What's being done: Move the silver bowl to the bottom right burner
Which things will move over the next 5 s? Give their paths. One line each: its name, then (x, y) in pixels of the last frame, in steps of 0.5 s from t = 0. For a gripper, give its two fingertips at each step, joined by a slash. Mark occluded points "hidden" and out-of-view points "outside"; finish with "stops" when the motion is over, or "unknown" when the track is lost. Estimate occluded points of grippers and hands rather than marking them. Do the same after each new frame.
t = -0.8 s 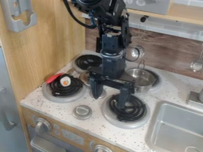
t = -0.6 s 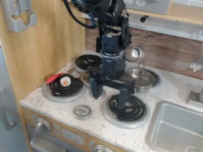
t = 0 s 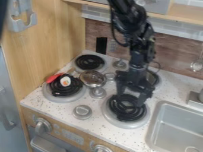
silver bowl with wire handle: (139, 79) (139, 79) (139, 79) (139, 79) (139, 80) (139, 81) (139, 82) (129, 94) (122, 99) (118, 103) (119, 104)
black robot gripper: (119, 97)/(138, 107) (137, 87)/(156, 95) (145, 85)/(163, 94) (148, 85)/(163, 93) (149, 85)/(160, 91) (150, 84)/(157, 88) (151, 84)/(153, 85) (141, 95)/(145, 97) (134, 103)/(138, 106) (131, 108)/(135, 114) (125, 99)/(141, 109)

